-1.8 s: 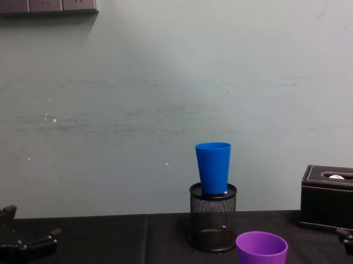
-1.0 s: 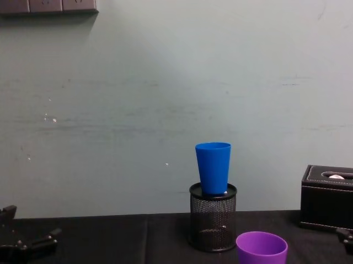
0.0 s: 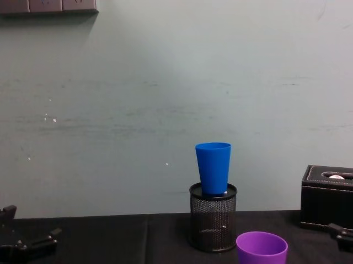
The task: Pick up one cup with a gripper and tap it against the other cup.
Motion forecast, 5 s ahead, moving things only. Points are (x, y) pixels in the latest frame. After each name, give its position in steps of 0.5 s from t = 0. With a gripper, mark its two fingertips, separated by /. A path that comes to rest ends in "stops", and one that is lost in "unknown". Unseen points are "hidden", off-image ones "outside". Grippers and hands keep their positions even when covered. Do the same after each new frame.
robot's right gripper: (332, 231)/outside (305, 242)/(344, 217) (288, 251)/(326, 225) (271, 263)/(309, 235) outside/(299, 245) outside/(292, 245) outside/(279, 244) outside/(271, 242) outside/(269, 242) (236, 263)/(265, 244) (238, 262)/(264, 244)

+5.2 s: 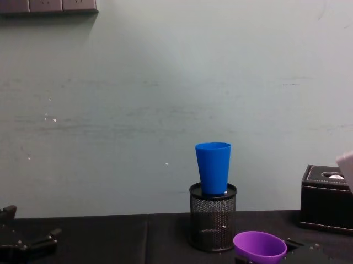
purple plastic cup: (259, 261) (260, 248) (263, 228) (268, 222) (271, 213) (268, 205) (260, 189) (252, 177) (246, 168) (240, 164) (236, 162)
robot's right gripper: (238, 262)/(264, 244) (238, 243)/(265, 227) (241, 221)/(268, 206) (246, 213)/(273, 199) (250, 204)/(277, 192) (247, 195)/(273, 184) (240, 178)/(266, 168) (234, 168)/(260, 159) (228, 156)/(253, 148) (223, 154)/(247, 146) (219, 153)/(243, 145)

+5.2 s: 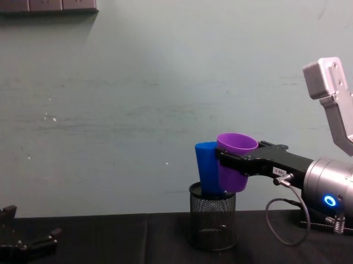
purple plastic cup: (235, 161) (233, 160) (237, 162) (241, 164) (247, 170) (254, 177) (258, 179) (261, 181) (265, 191) (271, 200) (275, 205)
robot's right gripper: (218, 152)/(243, 144) (216, 151)/(240, 143) (217, 150)/(242, 142) (223, 156)/(247, 148) (229, 159)/(254, 152) (235, 165)/(261, 158) (240, 168)/(265, 160) (241, 169)/(266, 161) (244, 179)/(270, 170) (249, 188)/(275, 178) (253, 193)/(279, 183)

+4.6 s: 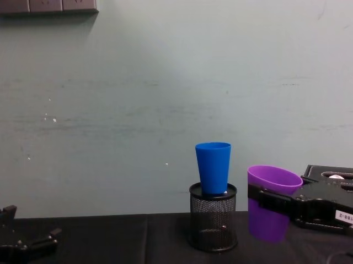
purple plastic cup: (272, 202) (275, 206) (275, 218) (272, 231) (265, 244) (262, 253) (263, 258) (264, 260) stops
robot's right gripper: (250, 190)/(276, 180) (254, 194)/(280, 184) (257, 202)/(283, 191) (250, 222)/(276, 209) (243, 236)/(269, 222) (238, 249)/(264, 233) (241, 255)/(267, 239) (243, 259)/(269, 243) stops

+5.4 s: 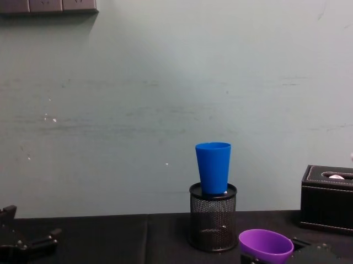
robot's right gripper: (243, 259)/(269, 243) (243, 259)/(269, 243) (239, 263)/(274, 241) (239, 263)/(274, 241) (238, 252)/(274, 231) (240, 232)/(276, 212) (242, 222)/(280, 204) (263, 212)/(302, 198) (284, 208)/(323, 198) (292, 215)/(332, 205) (295, 230)/(336, 221)

